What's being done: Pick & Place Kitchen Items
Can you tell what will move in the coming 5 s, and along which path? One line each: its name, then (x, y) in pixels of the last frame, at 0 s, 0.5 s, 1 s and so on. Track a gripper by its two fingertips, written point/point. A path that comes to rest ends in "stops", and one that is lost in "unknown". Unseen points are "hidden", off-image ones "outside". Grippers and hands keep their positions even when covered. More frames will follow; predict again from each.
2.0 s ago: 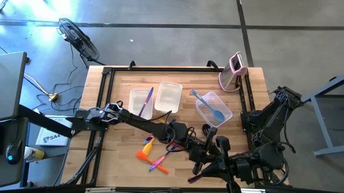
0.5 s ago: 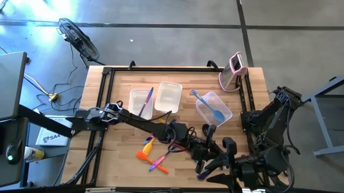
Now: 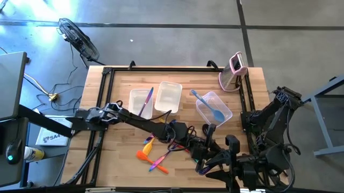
iridescent knife with teal handle: (209, 167) (210, 161) (212, 159) (220, 144) (205, 114) (185, 80) (161, 69) (144, 83) (142, 91) (140, 95) (141, 98)
robot's left gripper: (230, 156)/(230, 156) (230, 153)/(230, 153) (230, 153)/(230, 153) (232, 136)/(232, 136) (228, 114)/(228, 114) (190, 82)/(190, 82) (150, 85)/(150, 85) (137, 98)/(137, 98) (142, 106)/(142, 106) (139, 110)/(139, 110) (139, 113)/(139, 113)
robot's right gripper: (207, 176)/(207, 166) (205, 166)/(205, 156) (206, 160)/(208, 150) (214, 161)/(217, 151) (233, 160)/(236, 149) (230, 157)/(233, 147) (210, 140)/(213, 131) (202, 137)/(205, 129) (202, 157)/(203, 148) (200, 161)/(200, 152) (200, 164)/(199, 155)

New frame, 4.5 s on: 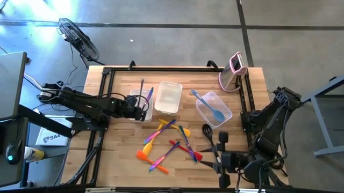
iridescent knife with teal handle: (140, 95) (141, 98) (142, 100) (143, 102) (143, 102) (143, 102) (143, 105) (142, 109) stops
robot's left gripper: (139, 110)/(139, 110) (139, 113)/(139, 113) (140, 113)/(140, 113) (140, 110)/(140, 110) (142, 113)/(142, 113) (141, 113)/(142, 114) (139, 119)/(144, 122) (145, 112)/(150, 116) (149, 120)/(152, 125) (146, 132)/(148, 138) (148, 137)/(150, 143)
robot's right gripper: (200, 161)/(200, 152) (200, 164)/(199, 155) (200, 164)/(199, 155) (200, 165)/(199, 155) (200, 168)/(200, 159) (200, 168)/(200, 159) (201, 171)/(200, 162) (197, 171)/(195, 162) (195, 165)/(193, 158) (188, 165)/(185, 159) (183, 158)/(180, 152)

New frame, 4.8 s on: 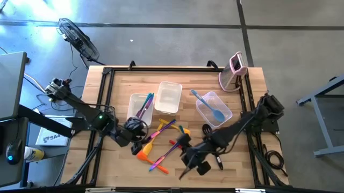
black slotted spoon: (212, 146) (212, 146) (212, 146) (212, 146) (212, 146) (212, 146) (213, 145) (212, 145) (209, 146) (202, 149) (198, 149)
robot's left gripper: (147, 136)/(149, 142) (150, 138)/(152, 145) (153, 142)/(155, 149) (153, 142)/(155, 148) (154, 142)/(155, 149) (154, 143)/(156, 149) (154, 143)/(156, 149) (154, 143)/(156, 149) (154, 143)/(156, 149) (169, 145)/(169, 153) (188, 147)/(186, 156)
robot's right gripper: (184, 163)/(180, 157) (194, 153)/(193, 147) (212, 153)/(214, 147) (212, 153)/(214, 148) (211, 147)/(214, 142) (210, 149)/(213, 145) (211, 146)/(212, 145) (210, 146)/(211, 144) (208, 148)/(209, 147) (196, 153)/(196, 151) (194, 155)/(194, 153)

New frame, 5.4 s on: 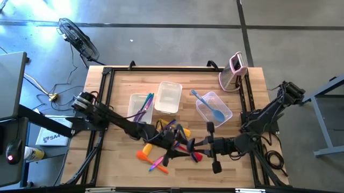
black slotted spoon: (196, 149) (195, 149) (194, 146) (193, 146) (193, 143) (193, 138) (191, 137) (190, 137) (190, 136) (189, 138) (190, 142)
robot's left gripper: (193, 147)/(191, 155) (198, 149)/(195, 158) (197, 147)/(197, 151) (197, 147)/(197, 151) (196, 150)/(196, 153) (189, 151)/(189, 153) (186, 150)/(186, 151) (185, 150)/(186, 151) (184, 149)/(185, 151) (183, 150)/(184, 152) (185, 146)/(187, 151)
robot's right gripper: (191, 150)/(191, 147) (190, 148)/(190, 146) (190, 148)/(190, 146) (192, 154)/(191, 147) (198, 147)/(200, 138) (203, 150)/(204, 145) (193, 142)/(193, 140) (191, 140)/(191, 138) (188, 135)/(188, 132) (185, 135)/(185, 135) (187, 136)/(187, 135)

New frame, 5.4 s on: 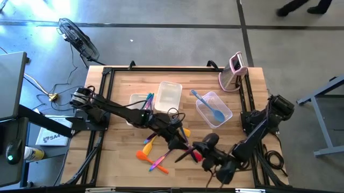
black slotted spoon: (197, 148) (210, 137) (210, 106) (208, 99) (209, 103) (208, 107) (209, 106) (205, 109) stops
robot's left gripper: (187, 143)/(188, 149) (184, 138)/(186, 146) (180, 148)/(182, 158) (174, 159)/(174, 171) (174, 156)/(174, 168) (175, 155)/(175, 167) (175, 155)/(175, 167) (175, 155)/(175, 167) (174, 156)/(175, 167) (173, 155)/(174, 167) (169, 167)/(169, 178)
robot's right gripper: (193, 144)/(193, 143) (205, 134)/(206, 133) (209, 108)/(210, 107) (205, 102)/(206, 101) (206, 105)/(207, 104) (205, 109)/(206, 108) (204, 109)/(205, 107) (201, 110)/(203, 108) (199, 111)/(202, 107) (197, 111)/(199, 106) (201, 129)/(199, 122)

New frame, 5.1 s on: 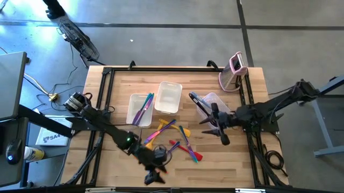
iridescent knife with pink blade: (164, 157) (164, 157) (164, 157) (164, 157) (164, 157) (164, 157) (164, 156) (164, 154) (164, 153) (170, 150) (174, 143)
robot's left gripper: (166, 173)/(165, 184) (156, 185)/outside (155, 165)/(157, 177) (151, 157)/(154, 169) (151, 156)/(154, 168) (150, 157)/(153, 169) (150, 157)/(153, 169) (150, 157)/(153, 169) (150, 158)/(152, 170) (148, 159)/(151, 171) (148, 160)/(150, 172)
robot's right gripper: (201, 132)/(199, 125) (187, 149)/(184, 141) (175, 154)/(172, 147) (172, 152)/(169, 146) (174, 155)/(170, 149) (173, 155)/(169, 150) (171, 152)/(171, 150) (172, 151)/(172, 150) (172, 152)/(172, 151) (179, 149)/(178, 148) (185, 141)/(185, 140)

